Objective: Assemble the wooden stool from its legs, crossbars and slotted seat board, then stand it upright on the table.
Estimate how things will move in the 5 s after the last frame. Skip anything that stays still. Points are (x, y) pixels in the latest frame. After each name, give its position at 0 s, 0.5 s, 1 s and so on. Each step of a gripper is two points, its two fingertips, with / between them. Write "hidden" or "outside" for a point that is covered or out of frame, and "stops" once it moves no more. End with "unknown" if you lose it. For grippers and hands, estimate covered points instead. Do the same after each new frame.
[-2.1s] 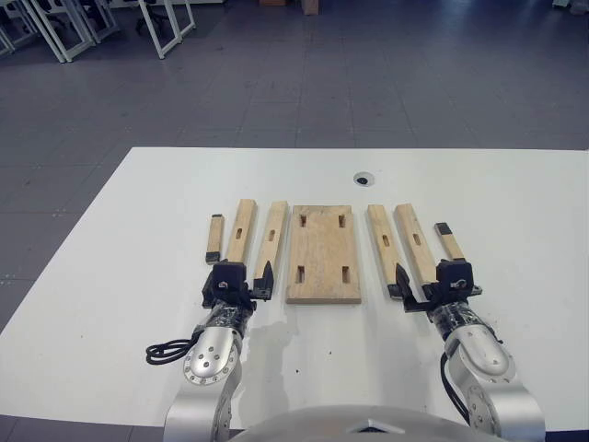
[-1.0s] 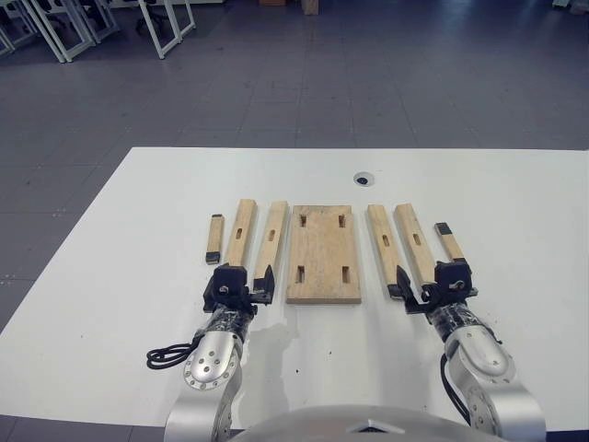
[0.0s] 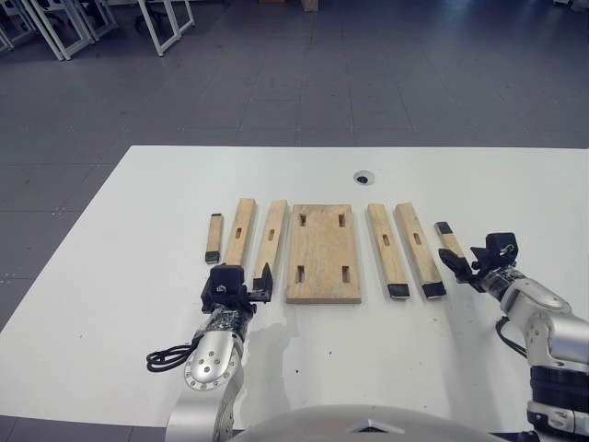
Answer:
short wooden crossbar: (453, 249) (453, 249) (470, 244) (426, 227) (332, 203) (323, 209) (329, 212) (255, 207) (222, 208) (226, 211) (227, 222)
left gripper: (268, 262)/(218, 264) (265, 263)/(215, 265) (269, 247)/(218, 248) (294, 212)/(253, 210) (331, 169)/(310, 165) (327, 176)/(303, 176) (331, 185)/(316, 185) (254, 183)/(239, 183) (221, 186)/(206, 185) (226, 190)/(212, 190) (229, 202)/(215, 201)
right gripper: (439, 250)/(471, 247) (440, 254)/(467, 250) (464, 248)/(483, 246) (421, 234)/(439, 229) (332, 216)/(348, 204) (323, 227)/(341, 213) (321, 232)/(346, 215) (339, 243)/(376, 222) (354, 247)/(398, 229) stops

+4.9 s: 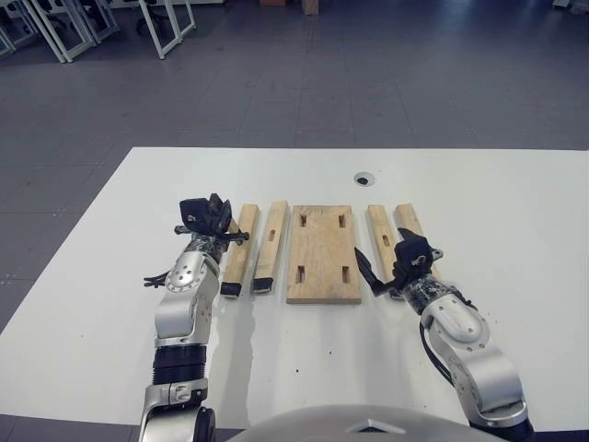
short wooden crossbar: (227, 221) (226, 224) hidden (225, 224) (225, 226) (225, 235) (225, 244) (225, 251) (224, 250) (203, 158) (273, 111)
slotted wooden leg: (240, 249) (240, 252) (240, 252) (240, 252) (241, 252) (248, 253) (254, 253) (259, 253) (258, 253) (246, 163) (319, 118)
slotted wooden leg: (271, 245) (271, 245) (271, 245) (271, 245) (272, 245) (277, 245) (282, 245) stops
left gripper: (228, 201)/(215, 200) (230, 205)/(213, 206) (227, 186)/(191, 191) (200, 136)/(157, 139) (205, 105)/(158, 108) (225, 172)/(181, 172) (246, 240)/(203, 237) (261, 299)/(221, 294) (261, 280)/(243, 279) (249, 203)/(231, 204) (309, 175)/(288, 173)
right gripper: (354, 247)/(398, 227) (356, 244)/(399, 225) (356, 241)/(399, 222) (356, 242)/(399, 223) (357, 245)/(400, 227) (359, 246)/(402, 228) (361, 246)/(404, 229) (363, 246)/(406, 228) (365, 240)/(409, 223) (389, 188)/(433, 187) (349, 144)/(366, 162)

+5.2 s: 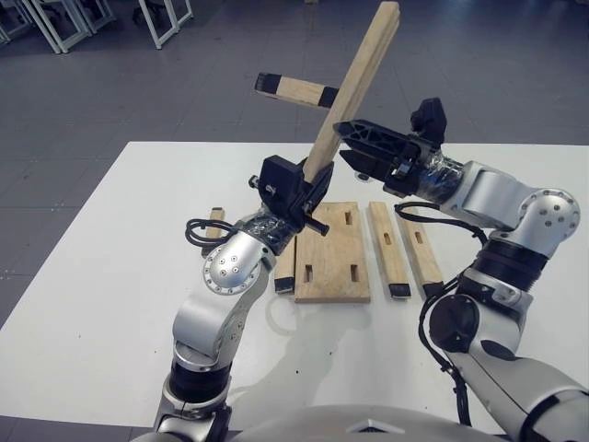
short wooden crossbar: (301, 92) (317, 101) (329, 110) (347, 108) (365, 106) (383, 104) (372, 125) (362, 170) (358, 211) (354, 226) (346, 221)
slotted wooden leg: (349, 100) (365, 114) (377, 128) (393, 127) (409, 126) (424, 124) (417, 143) (409, 183) (404, 220) (399, 240) (388, 233)
slotted wooden leg: (286, 245) (286, 245) (286, 245) (286, 245) (286, 245) (286, 245) (280, 246) (276, 246) stops
slotted wooden seat board: (330, 252) (330, 252) (330, 252) (330, 252) (330, 252) (330, 252) (319, 281) (313, 308) (315, 315) (315, 312) (313, 296)
left gripper: (332, 163)/(310, 160) (343, 175)/(320, 170) (349, 189)/(327, 181) (336, 219)/(316, 206) (322, 249)/(306, 231) (309, 279)/(295, 255) (293, 305)/(292, 281) (279, 317)/(283, 292) (278, 310)/(279, 286) (279, 309)/(278, 286) (289, 297)/(284, 271)
right gripper: (333, 126)/(340, 152) (337, 131)/(342, 152) (340, 141)/(341, 153) (355, 138)/(357, 150) (371, 136)/(373, 147) (387, 134)/(388, 145) (377, 159)/(383, 166) (369, 206)/(380, 203) (365, 245)/(379, 232) (361, 260)/(377, 247) (353, 254)/(370, 240)

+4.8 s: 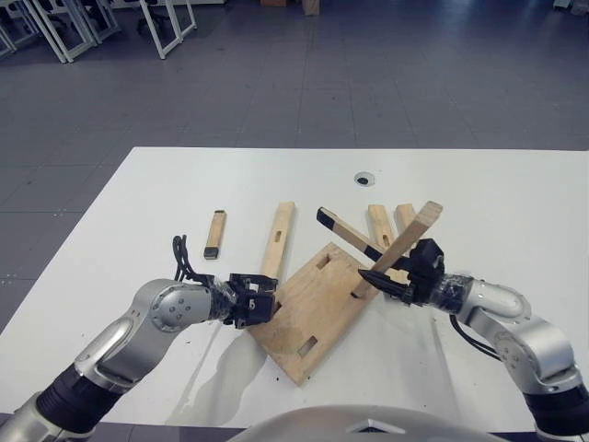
short wooden crossbar: (352, 236) (340, 207) (337, 204) (336, 202) (337, 202) stops
slotted wooden leg: (396, 251) (381, 214) (381, 205) (379, 201) (380, 201) (380, 201) (380, 204) (382, 200) (380, 203) (380, 203) (386, 192)
slotted wooden leg: (419, 250) (419, 250) (419, 250) (419, 250) (419, 250) (419, 250) (419, 250) (419, 250) (419, 250) (424, 250) (490, 149)
slotted wooden seat board: (315, 310) (314, 282) (321, 283) (321, 282) (321, 282) (321, 282) (321, 282) (321, 282) (321, 282) (321, 282) (345, 282)
left gripper: (279, 308)/(277, 286) (303, 285)/(293, 256) (313, 287)/(300, 258) (314, 294)/(300, 264) (315, 292)/(300, 264) (315, 292)/(300, 264) (313, 294)/(299, 266) (309, 274)/(281, 251) (291, 262)/(257, 242) (259, 296)/(237, 276) (316, 299)/(287, 274)
right gripper: (358, 270)/(375, 256) (349, 238)/(364, 223) (353, 234)/(366, 215) (350, 232)/(365, 210) (400, 251)/(412, 218) (357, 71)/(391, 76) (359, 102)/(395, 107) (457, 144)/(505, 155) (414, 293)/(458, 287) (426, 275)/(449, 272) (478, 183)/(505, 183)

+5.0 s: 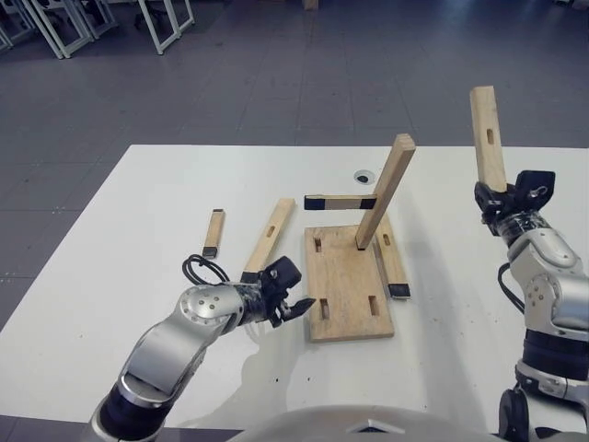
short wooden crossbar: (341, 202) (341, 202) (341, 202) (341, 202) (341, 202) (343, 206) (345, 219) (344, 227) (344, 227) (346, 217) (347, 218)
slotted wooden leg: (490, 149) (370, 69) (262, 141) (265, 151) (225, 139) (223, 151) (261, 196) (289, 233) (295, 233) (306, 222) (306, 222)
slotted wooden seat board: (345, 282) (345, 282) (345, 282) (345, 282) (345, 282) (350, 286) (362, 298) (369, 304) (369, 304) (366, 296) (366, 296)
left gripper: (316, 299)/(287, 274) (313, 189)/(306, 172) (329, 188)/(329, 172) (320, 170)/(323, 165) (283, 153)/(286, 147) (283, 173)/(279, 163) (308, 219)/(299, 204) (323, 251)/(311, 236) (329, 252)/(316, 236) (333, 245)/(322, 228) (333, 246)/(322, 228)
right gripper: (478, 183)/(505, 183) (390, 140)/(416, 127) (331, 224)/(350, 200) (329, 238)/(345, 214) (378, 274)/(400, 254) (380, 300)/(392, 277) (397, 315)/(396, 285) (407, 314)/(402, 284) (406, 313)/(402, 284) (401, 308)/(402, 284) (384, 260)/(410, 227)

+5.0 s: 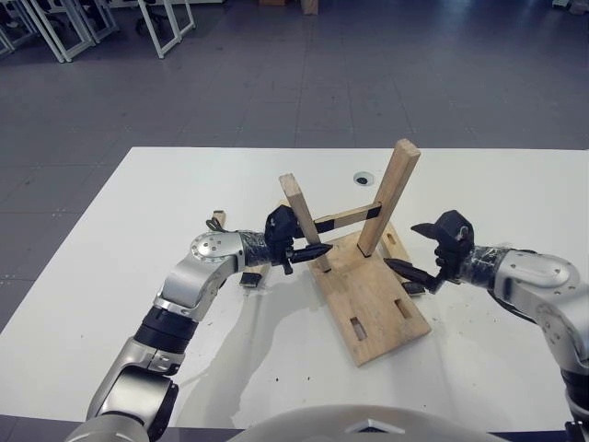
short wooden crossbar: (347, 218) (347, 218) (348, 219) (347, 221) (345, 223) (344, 225) (350, 224) (372, 227) (383, 228) (383, 228) (388, 230)
slotted wooden leg: (388, 198) (388, 198) (390, 199) (390, 202) (390, 206) (390, 209) (398, 212) (421, 226) (432, 233) (431, 233) (438, 235)
slotted wooden leg: (395, 248) (395, 248) (395, 248) (395, 248) (396, 248) (397, 248) (399, 248) (404, 244) stops
slotted wooden leg: (306, 222) (306, 222) (306, 223) (304, 222) (302, 220) (300, 219) (306, 216) (330, 208) (342, 202) (343, 203) (351, 204)
slotted wooden seat board: (366, 296) (366, 296) (366, 296) (362, 298) (357, 300) (352, 303) (354, 302) (352, 304) stops
left gripper: (333, 246)/(322, 228) (334, 246)/(322, 228) (335, 246)/(324, 228) (332, 246)/(321, 229) (329, 247)/(318, 229) (326, 248)/(316, 229) (330, 245)/(319, 227) (306, 152)/(286, 138) (336, 82)/(306, 76) (389, 120)/(356, 115) (387, 182)/(355, 171)
right gripper: (384, 260)/(410, 227) (328, 192)/(353, 177) (316, 207)/(342, 187) (348, 229)/(368, 211) (380, 251)/(394, 235) (412, 273)/(420, 260) (351, 319)/(352, 286) (342, 313)/(346, 281) (336, 310)/(343, 279) stops

